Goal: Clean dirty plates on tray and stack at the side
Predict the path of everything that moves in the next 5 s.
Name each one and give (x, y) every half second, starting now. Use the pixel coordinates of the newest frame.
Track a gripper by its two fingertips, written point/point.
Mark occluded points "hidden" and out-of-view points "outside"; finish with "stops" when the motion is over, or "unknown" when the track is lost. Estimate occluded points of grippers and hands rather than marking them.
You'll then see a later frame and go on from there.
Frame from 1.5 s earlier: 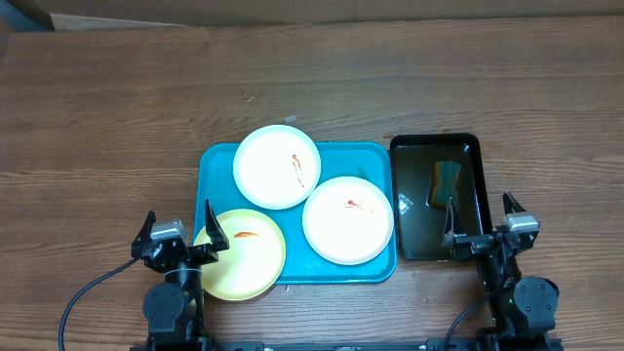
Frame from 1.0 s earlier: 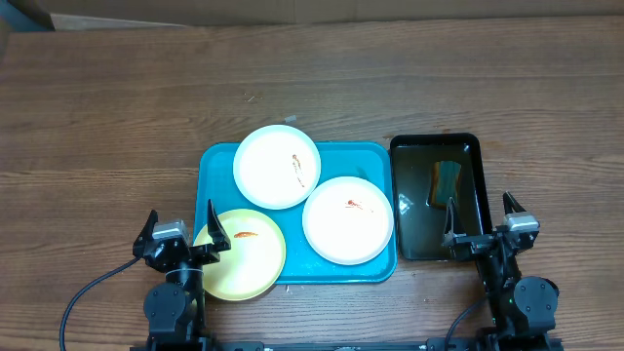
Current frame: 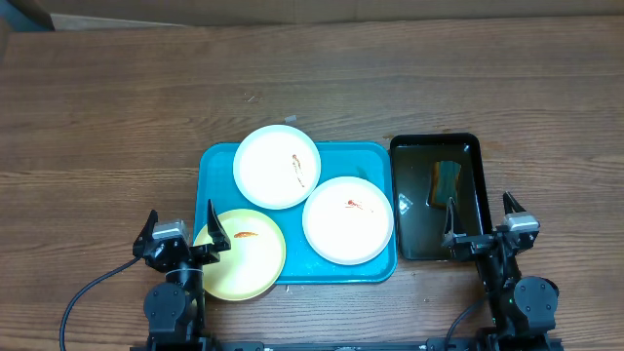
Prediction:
robot's left gripper: (157, 211)/(208, 202) (156, 211)/(208, 201) (172, 194)/(225, 197) (179, 165)/(236, 171) (235, 156)/(261, 145) (300, 176)/(300, 176) (310, 171)/(310, 171) (302, 179)/(322, 179) (301, 209)/(320, 210) (299, 229)/(312, 228) (302, 230)/(311, 229)

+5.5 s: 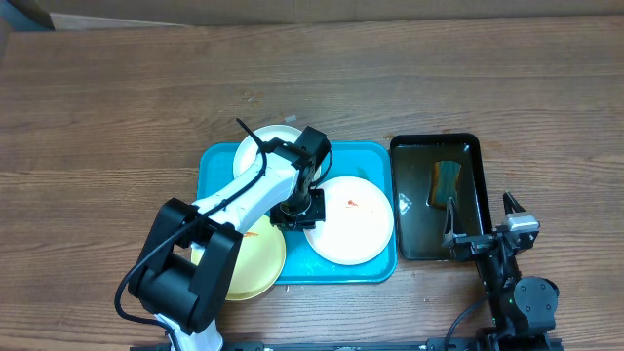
robot's right gripper: (452, 199)/(504, 195) (452, 199)/(504, 195) (452, 199)/(504, 195) (452, 199)/(504, 195) (452, 199)/(504, 195) (445, 203)/(494, 195) (461, 172)/(518, 169) (431, 164)/(474, 170) (439, 180)/(469, 187) (431, 197)/(462, 204) (432, 206)/(467, 214)

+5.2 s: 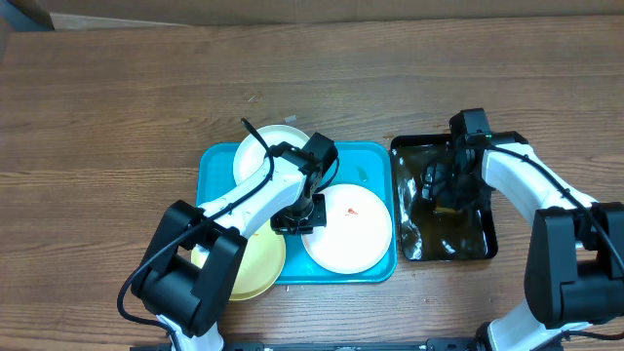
green and yellow sponge: (449, 190) (447, 190) (444, 188) (444, 187) (444, 186) (444, 187) (444, 191) (444, 197) (444, 202) (446, 200) (449, 198)
robot's right gripper: (429, 194)/(466, 203) (443, 192)/(449, 193) (443, 179)/(445, 179) (430, 168)/(456, 174) (432, 171)/(454, 176) (434, 175)/(453, 179) (439, 186)/(458, 190) (437, 195)/(458, 200) (444, 203)/(445, 203) (448, 196)/(448, 196) (451, 192)/(451, 192)

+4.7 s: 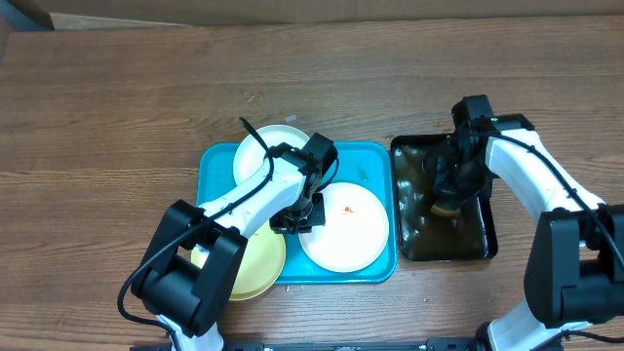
green and yellow sponge: (448, 199) (449, 197) (435, 205) (406, 209) (376, 213) (369, 213) (367, 216) (368, 212) (355, 209) (343, 207) (347, 204)
robot's right gripper: (448, 195)/(448, 196) (451, 192)/(451, 192) (435, 201)/(436, 201) (401, 205)/(401, 205) (373, 208)/(373, 208) (370, 207)/(370, 207) (370, 211)/(370, 211) (371, 206)/(371, 206) (351, 206)/(352, 206) (334, 211)/(334, 211) (338, 199)/(338, 199)

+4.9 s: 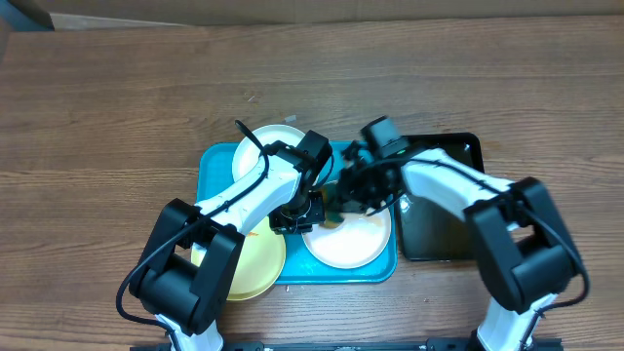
green and yellow sponge: (332, 206) (406, 195) (429, 200) (435, 204) (435, 204) (436, 206) (435, 204) (435, 200) (439, 192) (442, 185) (443, 184)
robot's right gripper: (328, 208)/(329, 208) (404, 192)/(404, 192) (437, 199)/(438, 200) (428, 183)/(452, 192) (436, 188)/(446, 192) (432, 198)/(449, 204) (434, 212)/(447, 216) (433, 190)/(443, 193) (436, 170)/(463, 180) (469, 132)/(510, 152) (502, 136)/(544, 164)

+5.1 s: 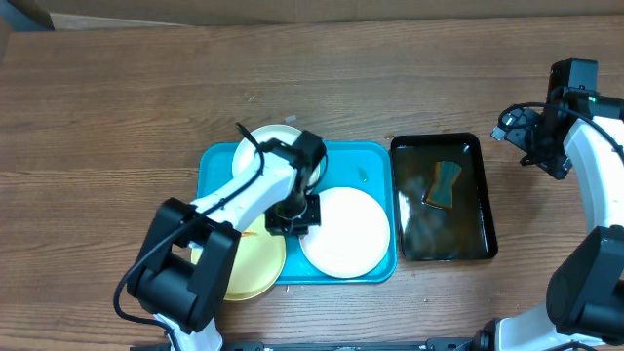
white plate: (344, 232) (334, 206) (366, 159) (428, 180) (431, 164) (429, 155) (427, 146) (428, 145) (417, 168) (256, 105) (134, 153)
robot's left gripper: (300, 237)/(300, 237) (291, 207)/(291, 207) (321, 160)/(321, 160) (383, 164)/(384, 164) (393, 159)/(393, 159) (396, 146)/(396, 146) (396, 139)/(396, 139) (394, 134)/(394, 134) (373, 142)/(373, 142) (207, 120)/(207, 120) (103, 183)/(103, 183)

